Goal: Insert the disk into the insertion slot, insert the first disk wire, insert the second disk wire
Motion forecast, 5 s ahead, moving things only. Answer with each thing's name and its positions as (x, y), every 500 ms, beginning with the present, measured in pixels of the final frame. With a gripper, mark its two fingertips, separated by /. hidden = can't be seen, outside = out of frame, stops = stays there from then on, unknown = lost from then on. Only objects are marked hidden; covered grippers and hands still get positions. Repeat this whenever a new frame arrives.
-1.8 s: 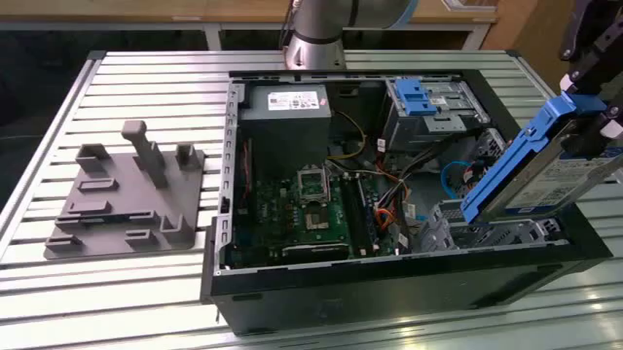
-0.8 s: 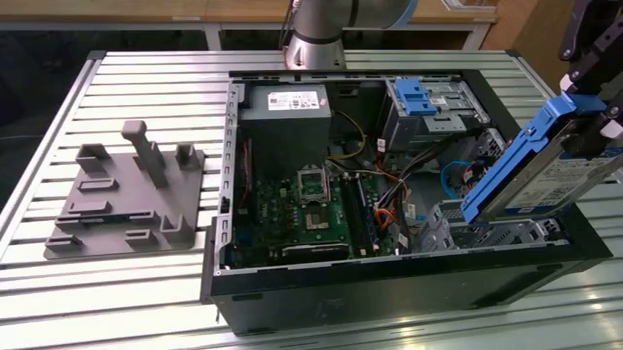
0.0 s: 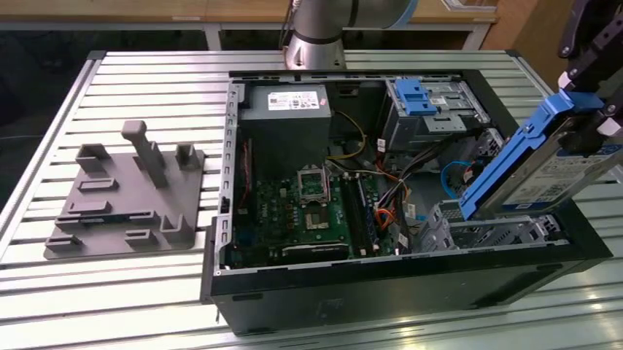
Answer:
hard disk in blue caddy: (551, 158) (548, 153) (546, 148) (546, 147) (548, 148) (550, 149) (551, 149) (552, 150) (552, 150) (550, 148) (546, 146)
gripper: (550, 121)/(570, 144) (547, 116)/(565, 139) (544, 111)/(561, 135) (544, 111)/(561, 135) (545, 111)/(562, 135) (547, 112)/(565, 135) (550, 113)/(567, 136) (550, 114)/(568, 137) (550, 114)/(568, 138) (549, 114)/(567, 137) (545, 111)/(561, 134)

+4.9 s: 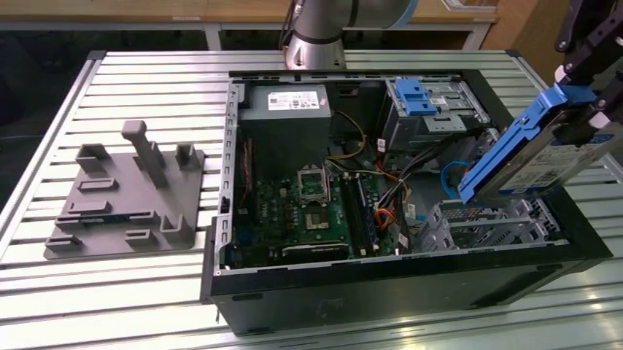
hard disk in blue caddy: (547, 146) (543, 145) (540, 145) (538, 147) (537, 148) (535, 149) stops
gripper: (546, 111)/(563, 135) (541, 109)/(557, 132) (537, 111)/(553, 134) (535, 114)/(551, 136) (533, 116)/(549, 138) (533, 117)/(548, 140) (533, 117)/(548, 140) (533, 118)/(549, 140) (533, 119)/(548, 141) stops

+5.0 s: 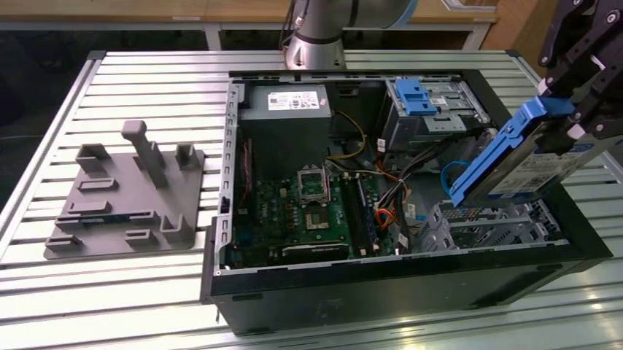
gripper: (531, 122)/(545, 144) (530, 123)/(544, 145) (529, 124)/(543, 146) (529, 124)/(543, 147) (528, 125)/(542, 147) (527, 126)/(541, 149) (526, 128)/(540, 150) (525, 129)/(539, 151) stops

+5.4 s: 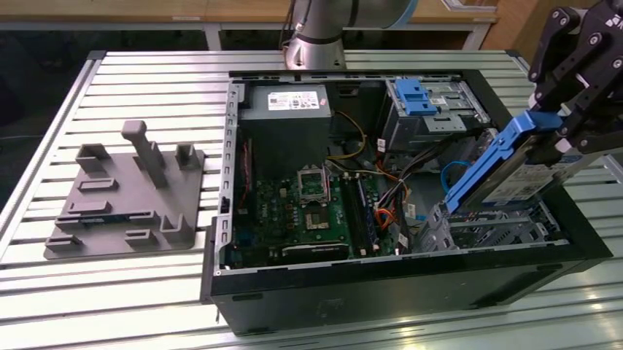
hard disk in blue caddy: (525, 161) (524, 163) (522, 164) (521, 166) (519, 168) (517, 170) (515, 172) (514, 175) (512, 178) (510, 181) (503, 190)
gripper: (522, 134)/(535, 157) (521, 136)/(534, 158) (520, 138)/(533, 160) (518, 141)/(531, 163) (516, 143)/(529, 165) (514, 146)/(527, 167) (512, 148)/(524, 170) (510, 151)/(522, 173) (507, 154)/(519, 176) (504, 159)/(515, 181) (501, 163)/(513, 184)

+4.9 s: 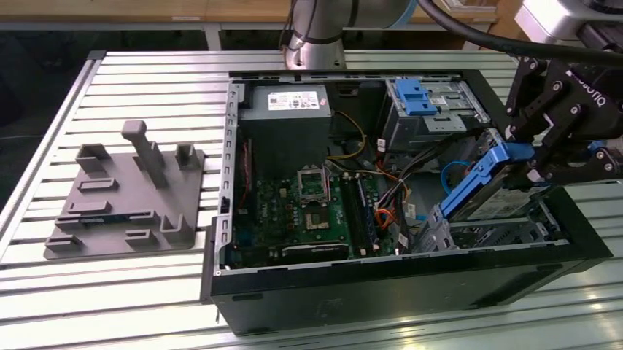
hard disk in blue caddy: (509, 183) (480, 220) (468, 235) stops
gripper: (501, 163)/(513, 184) (500, 158)/(515, 188) (498, 151)/(520, 193) (498, 152)/(520, 194) (498, 152)/(520, 194) (497, 152)/(520, 194) (498, 153)/(521, 195) (498, 157)/(524, 196) (494, 152)/(521, 188) (493, 149)/(520, 183) (499, 158)/(531, 190)

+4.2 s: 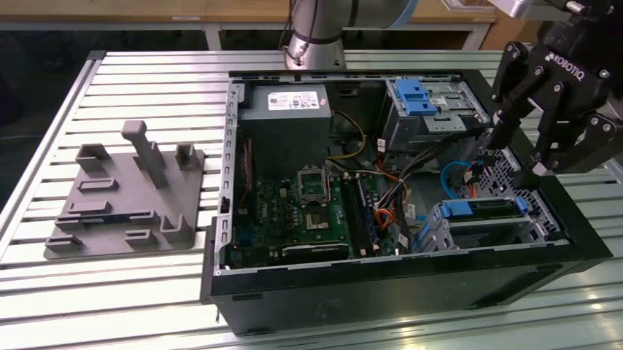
gripper: (493, 150)/(519, 184) (495, 153)/(524, 185) (503, 162)/(536, 194) (510, 171)/(545, 201) (506, 171)/(537, 200) (498, 159)/(527, 184) (489, 144)/(515, 166) (494, 141)/(519, 162) (499, 141)/(525, 161) (493, 139)/(517, 157) (488, 135)/(511, 151)

